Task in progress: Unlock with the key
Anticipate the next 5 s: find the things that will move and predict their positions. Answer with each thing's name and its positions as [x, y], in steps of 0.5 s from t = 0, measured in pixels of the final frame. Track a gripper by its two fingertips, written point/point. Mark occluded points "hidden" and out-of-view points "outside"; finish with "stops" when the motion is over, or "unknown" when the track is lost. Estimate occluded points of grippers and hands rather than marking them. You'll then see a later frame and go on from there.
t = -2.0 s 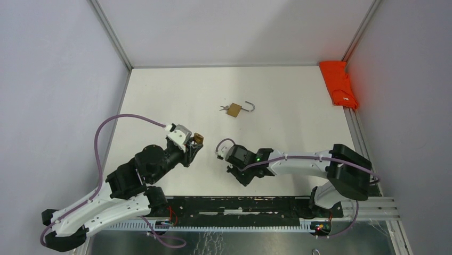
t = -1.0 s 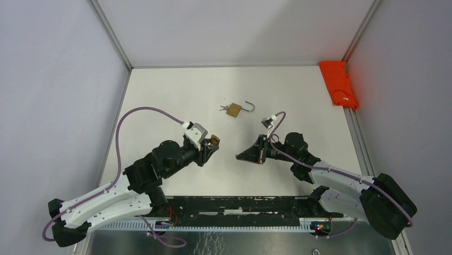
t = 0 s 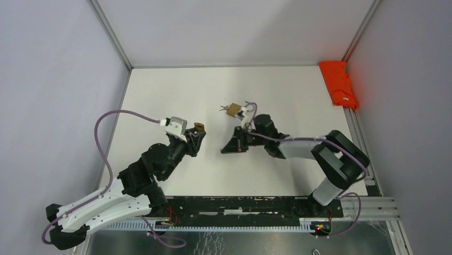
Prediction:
small brass padlock: [198, 129] [208, 132] [212, 131] [213, 131] [213, 131] [212, 131] stops
robot's left gripper: [199, 129]/[204, 131] [208, 133]/[213, 135] [210, 132]/[216, 134] [212, 132]/[217, 134] [212, 132]/[217, 134] [211, 131]/[216, 133] stops
robot's right gripper: [222, 152]/[222, 152] [228, 157]/[228, 157] [240, 159]/[241, 159] [246, 156]/[249, 154] [239, 160]/[243, 157] [236, 157]/[238, 156] [237, 158]/[240, 156] [239, 158]/[241, 155] [237, 159]/[237, 159] [242, 158]/[242, 158] [249, 160]/[249, 160]

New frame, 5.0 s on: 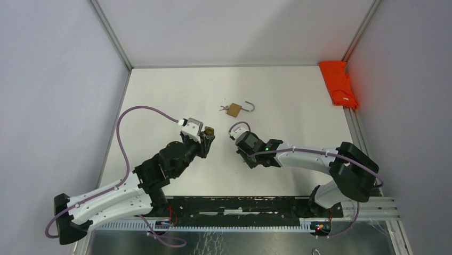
small brass padlock: [209, 132] [215, 137] [238, 144] hidden [213, 145] [217, 147] [225, 151] [226, 152] hidden hidden hidden
small silver key: [245, 162] hidden [256, 131] [253, 149] [244, 154] [238, 144] [237, 141] [239, 140] hidden hidden hidden
robot's left gripper: [208, 133]/[213, 135] [214, 137]/[219, 140] [237, 144]/[239, 150] [215, 158]/[216, 164] [206, 137]/[207, 143] [211, 143]/[212, 148] [225, 149]/[225, 155] [224, 149]/[224, 155] [221, 146]/[222, 152] stops
robot's right gripper: [250, 160]/[250, 160] [254, 150]/[254, 150] [260, 129]/[260, 129] [257, 147]/[257, 147] [243, 158]/[243, 158] [241, 140]/[241, 140] [238, 141]/[238, 141] [243, 137]/[243, 137] [239, 143]/[239, 143] stops

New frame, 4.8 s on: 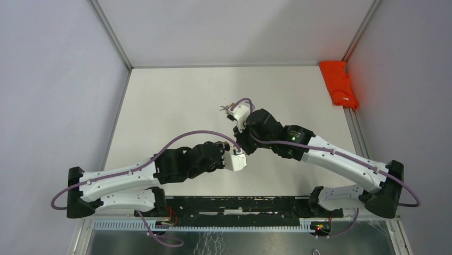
robot's right gripper: [237, 144]/[237, 144] [236, 143]/[236, 143] [235, 143]/[235, 143] [235, 143]/[235, 143] [234, 145]/[234, 145] [235, 144]/[235, 144] [234, 143]/[234, 143] [231, 147]/[231, 147] [228, 149]/[228, 149] [226, 148]/[226, 148] [224, 147]/[224, 147]

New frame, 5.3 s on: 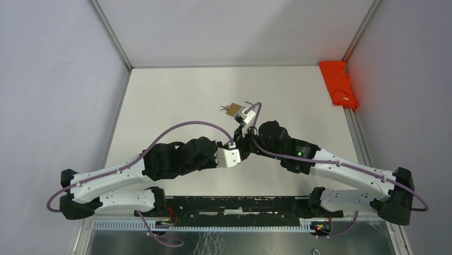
robot's left gripper: [214, 148]/[215, 154] [213, 150]/[214, 156] [216, 148]/[217, 154] [220, 144]/[223, 150] [220, 143]/[223, 149] [220, 143]/[223, 148] [220, 143]/[223, 148] [219, 144]/[222, 149] [216, 143]/[219, 149] [212, 141]/[215, 146] [213, 142]/[214, 147]
robot's right gripper: [223, 147]/[223, 147] [220, 148]/[220, 148] [221, 146]/[224, 142] [233, 135]/[238, 131] [228, 142]/[229, 142] [226, 141]/[227, 140] [226, 139]/[228, 137] [225, 137]/[225, 137] [223, 138]/[223, 138] stops

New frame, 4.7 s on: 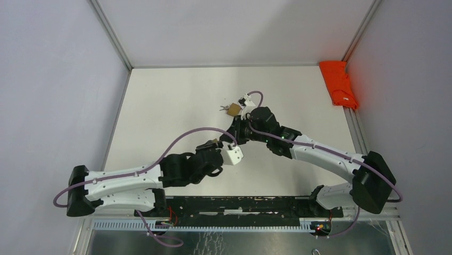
small brass padlock: [215, 142] [218, 144] hidden hidden [235, 138] [240, 144] [241, 149] [241, 149] [243, 145] stops
robot's left gripper: [212, 142]/[214, 147] [213, 142]/[215, 147] [226, 137]/[229, 142] [225, 137]/[230, 142] [231, 134]/[236, 136] [239, 139]/[243, 140] [237, 145]/[241, 145] [237, 146]/[241, 147] [238, 141]/[241, 142] stops
robot's right gripper: [220, 139]/[220, 139] [221, 140]/[221, 140] [223, 156]/[223, 156] [241, 144]/[243, 143] [261, 133]/[264, 133] [262, 135]/[269, 134] [252, 143]/[258, 141] [244, 146]/[249, 143] [244, 142]/[249, 137] [246, 145]/[252, 137] [245, 146]/[251, 137]

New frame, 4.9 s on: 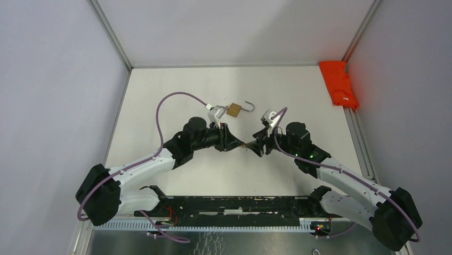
small brass padlock: [244, 145] [245, 145] [243, 145] [242, 145] [240, 145] [237, 146] [235, 141] [233, 134] stops
small silver key: [247, 149] hidden hidden hidden hidden hidden hidden hidden [237, 136] stops
robot's left gripper: [239, 141]/[242, 143] [240, 141]/[243, 142] [242, 141]/[244, 143] [240, 143]/[243, 146] [237, 145]/[239, 148] [233, 158]/[233, 158] [226, 153]/[226, 153] [214, 136]/[214, 136] [211, 137]/[211, 137] [210, 138]/[210, 138] [210, 132]/[210, 132]
robot's right gripper: [246, 145]/[252, 136] [242, 148]/[246, 139] [242, 147]/[243, 145] [240, 150]/[241, 147] [238, 149]/[238, 147] [238, 146]/[238, 145] [237, 146]/[238, 145] [233, 132]/[234, 132] [235, 133]/[239, 132] [245, 131]/[250, 130] [253, 117]/[258, 116]

